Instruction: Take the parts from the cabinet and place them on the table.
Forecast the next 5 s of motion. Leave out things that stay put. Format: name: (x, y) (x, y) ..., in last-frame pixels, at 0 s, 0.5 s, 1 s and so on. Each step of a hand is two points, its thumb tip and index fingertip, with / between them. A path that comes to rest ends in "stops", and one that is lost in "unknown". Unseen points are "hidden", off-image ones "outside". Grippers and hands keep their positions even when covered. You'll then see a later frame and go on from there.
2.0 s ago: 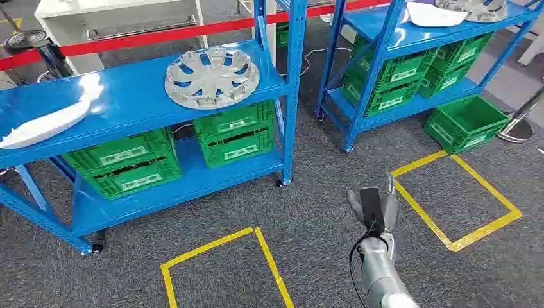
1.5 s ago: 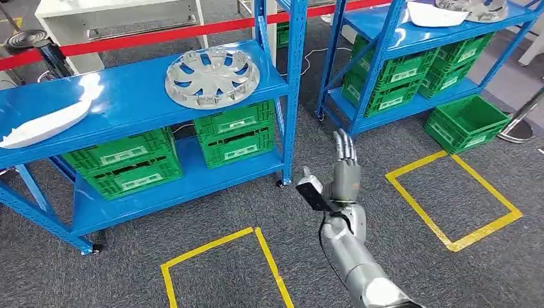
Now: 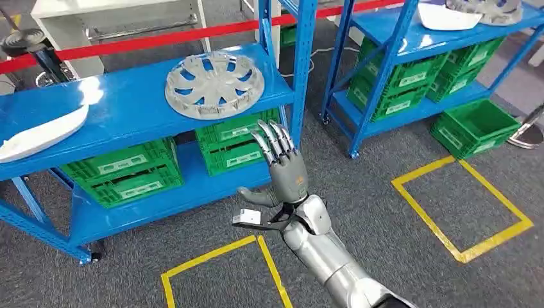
silver wheel cover: (214, 85) (216, 95) (223, 107) (230, 119) (246, 130) (260, 142) (259, 152) (266, 154) stops
right robot hand: (239, 190)/(252, 132) (242, 194)/(252, 134) (241, 192)/(251, 133) (240, 191)/(251, 131) (235, 188)/(248, 130) (233, 182)/(245, 130) (237, 179)/(244, 132) (237, 182)/(242, 139) (238, 188)/(242, 146) (239, 198)/(246, 153) (240, 207)/(249, 160)

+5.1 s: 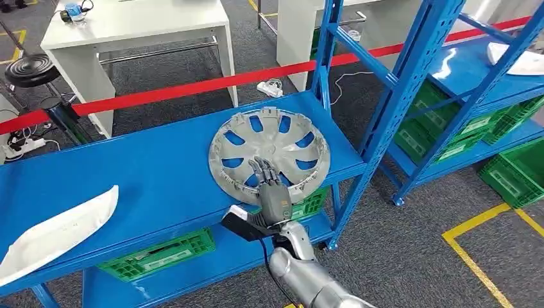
silver wheel cover: (269, 156) (269, 156) (269, 156) (269, 157) (275, 159) (280, 158) (282, 154) (275, 148) (280, 170) stops
right robot hand: (241, 209)/(250, 162) (246, 206)/(257, 158) (251, 200)/(258, 163) (256, 197)/(258, 178) (260, 196)/(259, 186) (262, 193)/(261, 182) (264, 185)/(262, 173) (263, 173)/(258, 158) (261, 170)/(256, 157) (252, 181)/(258, 150) (244, 192)/(260, 143)

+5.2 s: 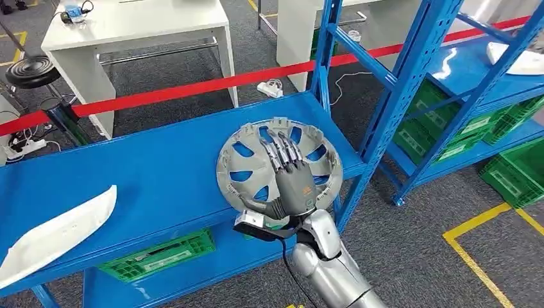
silver wheel cover: (280, 170) (280, 170) (280, 170) (280, 166) (281, 167) (281, 168) (281, 169) (281, 169) (281, 169) (273, 166) (267, 163)
right robot hand: (241, 197)/(261, 140) (243, 213)/(254, 157) (245, 210)/(250, 165) (246, 208)/(247, 169) (247, 204)/(248, 176) (249, 200)/(248, 182) (251, 197)/(248, 187) (256, 173)/(252, 163) (232, 179)/(246, 136) (233, 188)/(247, 140) (233, 196)/(248, 143)

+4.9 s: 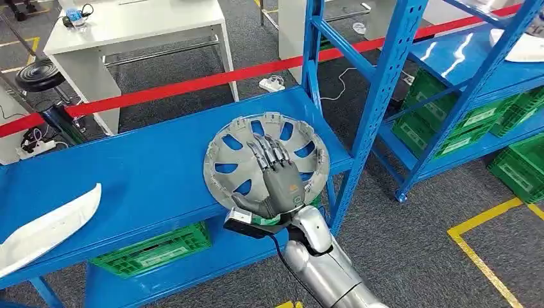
silver wheel cover: (266, 164) (270, 159) (272, 154) (269, 154) (267, 154) (266, 161) (267, 167) stops
right robot hand: (234, 196)/(248, 143) (232, 195)/(245, 143) (235, 193)/(246, 143) (257, 188)/(258, 143) (274, 184)/(268, 144) (276, 186)/(270, 145) (278, 179)/(273, 141) (262, 184)/(270, 139) (239, 201)/(260, 145) (232, 216)/(247, 163) (231, 224)/(244, 173)

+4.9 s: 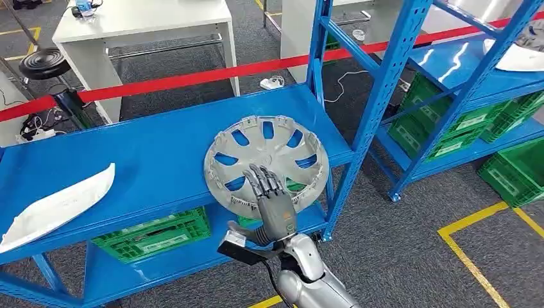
right robot hand: (229, 224)/(245, 172) (244, 223)/(245, 174) (254, 221)/(249, 175) (259, 219)/(254, 173) (264, 218)/(258, 174) (264, 214)/(258, 172) (259, 215)/(257, 172) (252, 218)/(258, 173) (246, 221)/(256, 173) (242, 224)/(253, 177) (242, 225)/(253, 180)

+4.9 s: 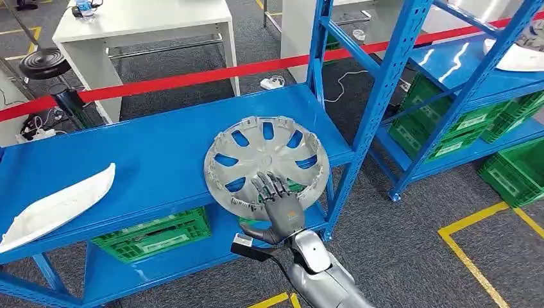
right robot hand: (241, 225)/(252, 180) (242, 226)/(253, 181) (243, 227)/(254, 182) (243, 226)/(253, 182) (248, 228)/(252, 181) (255, 224)/(254, 185) (262, 220)/(255, 190) (266, 216)/(257, 194) (267, 214)/(259, 196) (269, 205)/(260, 187) (269, 196)/(261, 178)

